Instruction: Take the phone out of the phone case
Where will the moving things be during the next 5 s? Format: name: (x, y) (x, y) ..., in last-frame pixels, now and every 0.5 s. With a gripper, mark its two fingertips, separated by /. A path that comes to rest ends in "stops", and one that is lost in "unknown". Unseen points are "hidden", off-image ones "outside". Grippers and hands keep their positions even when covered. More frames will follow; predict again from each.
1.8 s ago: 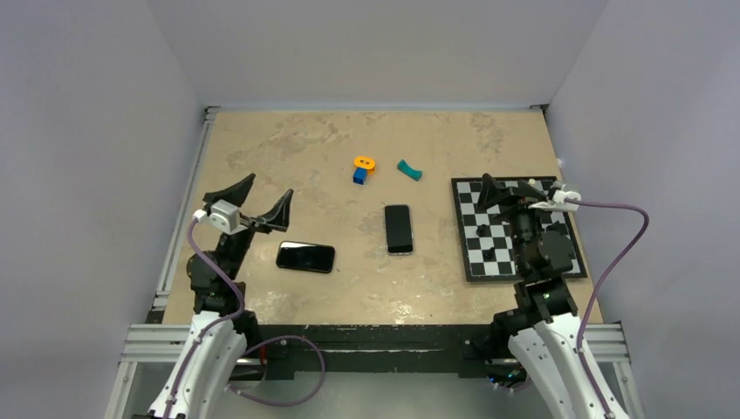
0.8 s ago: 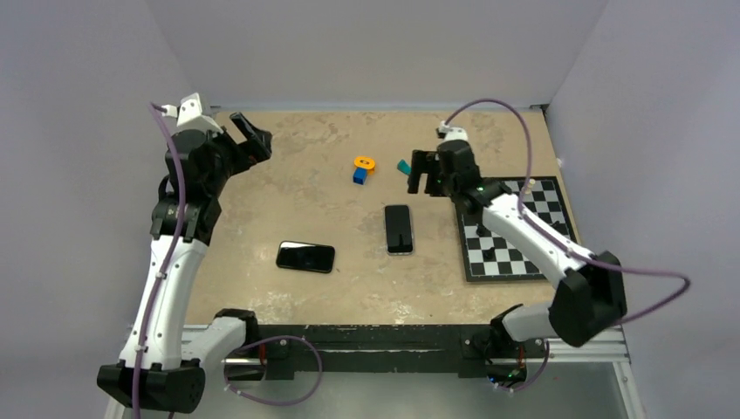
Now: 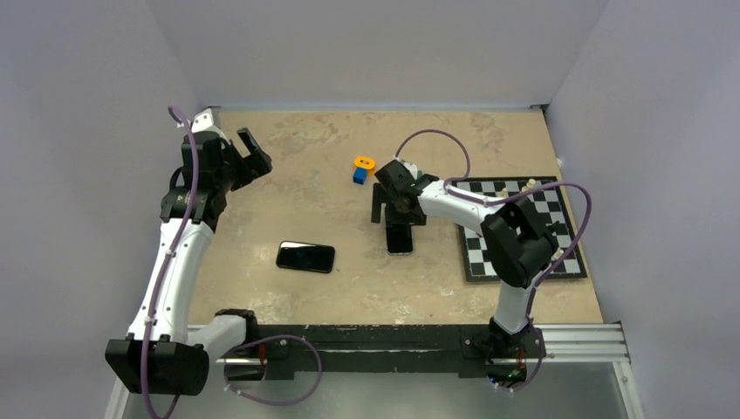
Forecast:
black smartphone: (399, 229) (400, 229) (403, 230) (401, 230) (398, 229) (394, 227) (379, 225) (355, 219) (337, 217) (330, 217) (331, 214)
clear phone case with white ring: (399, 229) (400, 229) (403, 230) (401, 230) (398, 229) (394, 227) (379, 225) (355, 219) (337, 217) (330, 217) (331, 214)
robot's left gripper: (237, 173)/(268, 158) (240, 175)/(270, 161) (241, 177)/(271, 163) (246, 177)/(276, 165) (263, 176)/(287, 167) (282, 178)/(305, 169) (307, 186)/(322, 177) (317, 195)/(332, 185) (324, 196)/(333, 191) (327, 195)/(330, 194) (332, 195)/(334, 195)
robot's right gripper: (379, 221)/(411, 222) (382, 225)/(413, 225) (392, 227)/(423, 224) (386, 229)/(416, 225) (385, 226)/(408, 222) (380, 222)/(403, 218) (365, 218)/(387, 216) (345, 210)/(366, 208) (324, 209)/(344, 206) (315, 208)/(336, 205) (324, 214)/(345, 206)

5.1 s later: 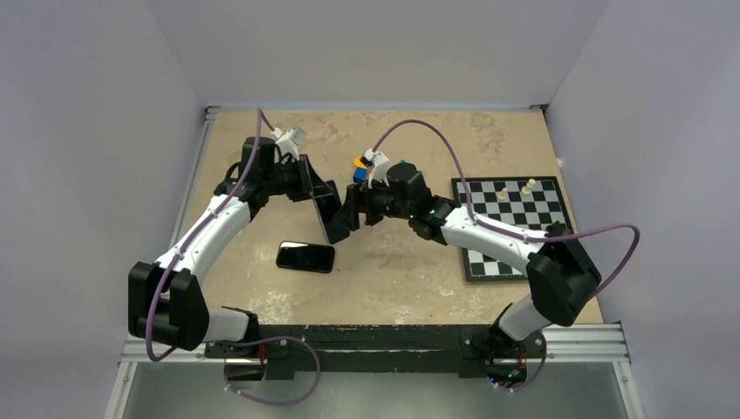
black smartphone: (332, 213) (338, 213) (340, 213) (341, 211) (352, 203) (353, 196) (342, 206) (339, 208) (343, 219) stops
clear phone case with white ring: (332, 213) (338, 213) (340, 213) (341, 211) (352, 203) (353, 196) (342, 206) (339, 208) (343, 219) stops
robot's left gripper: (330, 192)/(333, 191) (341, 191)/(342, 191) (346, 189)/(347, 190) (349, 187)/(350, 187) (316, 166)/(335, 175) (320, 231)/(331, 230) (328, 226)/(330, 226) (330, 226)/(330, 226) (330, 235)/(331, 235) (331, 231)/(332, 231) (324, 230)/(329, 231)
robot's right gripper: (334, 218)/(354, 208) (352, 230)/(361, 218) (331, 229)/(331, 223) (330, 224)/(330, 223) (337, 219)/(337, 219) (338, 206)/(338, 206) (324, 217)/(324, 217) (323, 216)/(323, 216) (341, 201)/(342, 201) stops

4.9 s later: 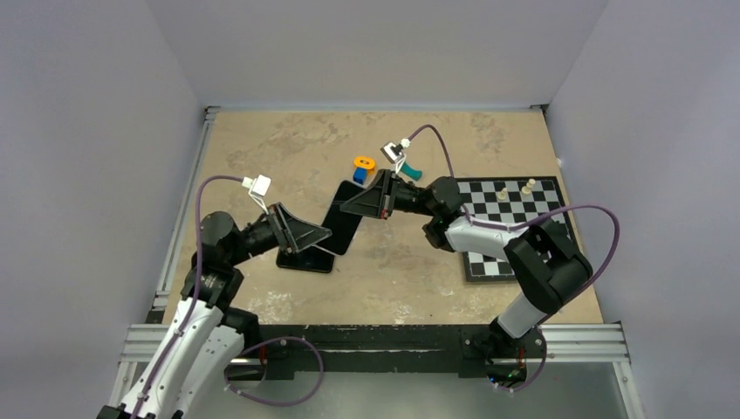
black smartphone: (342, 218) (348, 211) (349, 212) (349, 209) (346, 204) (344, 200) (341, 197) (339, 195) (341, 194) stops
clear phone case with white ring: (342, 218) (348, 211) (349, 212) (349, 209) (346, 204) (344, 200) (341, 197) (339, 195) (341, 194) stops
robot's left gripper: (327, 230)/(330, 230) (322, 242)/(327, 243) (328, 240)/(331, 241) (332, 242)/(333, 242) (332, 237)/(333, 239) (334, 235)/(334, 237) (327, 230)/(328, 232) (324, 229)/(325, 230) (311, 230)/(313, 230) (309, 234)/(319, 235) (318, 217)/(324, 220)
robot's right gripper: (341, 206)/(340, 205) (348, 200)/(347, 200) (347, 201)/(346, 200) (346, 200)/(345, 200) (341, 193)/(340, 194) (337, 190)/(336, 191) (334, 185)/(333, 187) (333, 183)/(332, 185) (334, 180)/(332, 181) (342, 182)/(341, 183) (340, 183)/(339, 184)

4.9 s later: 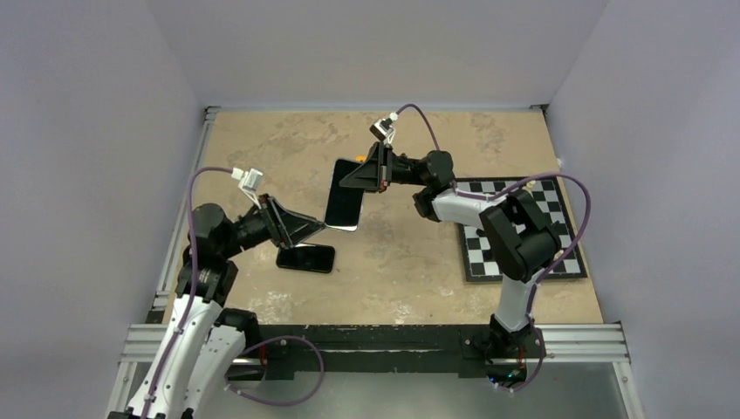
black smartphone: (346, 194) (347, 195) (349, 196) (347, 192) (343, 193) (342, 190) (344, 185) (345, 182) (345, 180) (344, 176) (335, 170)
clear phone case with white ring: (346, 194) (347, 195) (349, 196) (347, 192) (343, 193) (342, 190) (344, 185) (345, 182) (345, 180) (344, 176) (335, 170)
robot's left gripper: (317, 219)/(324, 223) (326, 217)/(328, 218) (330, 222)/(331, 223) (332, 220)/(332, 221) (334, 223)/(334, 224) (331, 222)/(331, 222) (328, 211)/(328, 212) (331, 209)/(334, 210) (331, 207)/(333, 207) (333, 201)/(334, 201) (312, 185)/(313, 185)
robot's right gripper: (340, 183)/(339, 184) (339, 183)/(339, 183) (343, 185)/(342, 185) (338, 180)/(337, 181) (327, 179)/(325, 180) (327, 179)/(325, 180) (327, 168)/(326, 170) (327, 165)/(326, 167) (326, 162)/(325, 163) (327, 157)/(326, 159) (325, 148)/(324, 151)

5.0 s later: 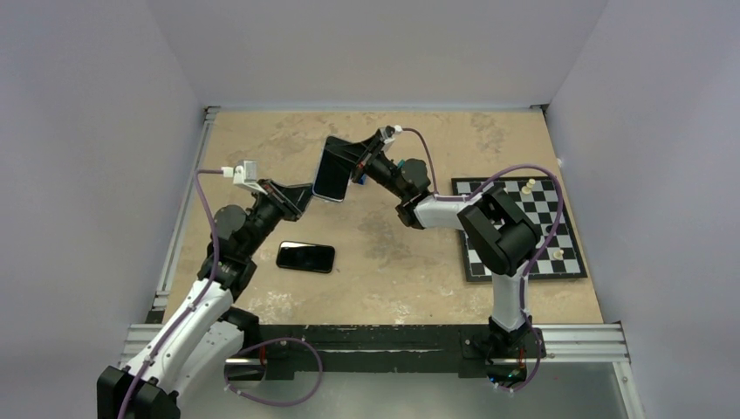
black smartphone: (334, 169) (336, 171) (334, 170) (334, 174) (344, 180) (356, 186) (351, 186) (345, 190) (344, 190) (341, 191) (334, 190)
clear phone case with white ring: (334, 169) (336, 171) (334, 170) (334, 174) (344, 180) (356, 186) (351, 186) (345, 190) (344, 190) (341, 191) (334, 190)
robot's left gripper: (312, 184)/(314, 184) (333, 196)/(335, 195) (330, 190)/(331, 190) (320, 184)/(324, 183) (319, 234)/(327, 233) (329, 229)/(334, 226) (336, 222)/(338, 219) (336, 222)/(339, 218) (337, 210)/(338, 210) (333, 212)/(333, 212) (327, 207)/(327, 206)
robot's right gripper: (325, 148)/(324, 150) (325, 149)/(323, 151) (324, 148)/(323, 151) (323, 145)/(321, 148) (344, 156)/(343, 158) (342, 167)/(341, 169) (335, 169)/(335, 171) (331, 169)/(331, 170) (328, 172)/(328, 173) (333, 186)/(330, 190) (341, 205)/(335, 205)

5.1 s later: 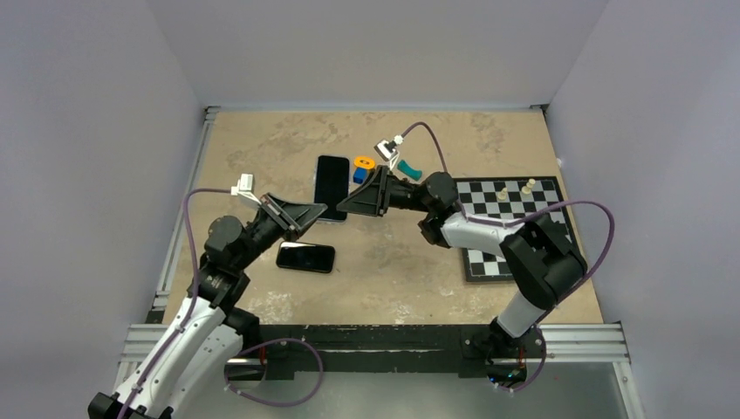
black smartphone: (332, 189) (321, 181) (316, 177) (317, 177) (306, 190) (273, 170) (265, 154) (265, 152) (266, 152) hidden hidden
clear phone case with white ring: (332, 189) (321, 181) (316, 177) (315, 167) (354, 150) (379, 201) (381, 223) (382, 229) (386, 242) (396, 252) (400, 249)
robot's left gripper: (323, 205)/(324, 204) (315, 198)/(315, 197) (312, 195)/(312, 194) (313, 196)/(312, 195) (305, 207)/(305, 206) (279, 178)/(280, 176) (268, 147)/(269, 145) (269, 167)/(271, 145) (266, 172)/(273, 146) (283, 168)/(305, 155) (277, 162)/(301, 154)
robot's right gripper: (337, 206)/(334, 205) (332, 216)/(332, 213) (327, 209)/(328, 208) (320, 191)/(320, 191) (356, 168)/(357, 169) (388, 220)/(389, 219) (390, 243)/(391, 243) (391, 246)/(393, 246) (394, 265)/(395, 265) (403, 264)/(408, 266) (396, 235)/(423, 232)

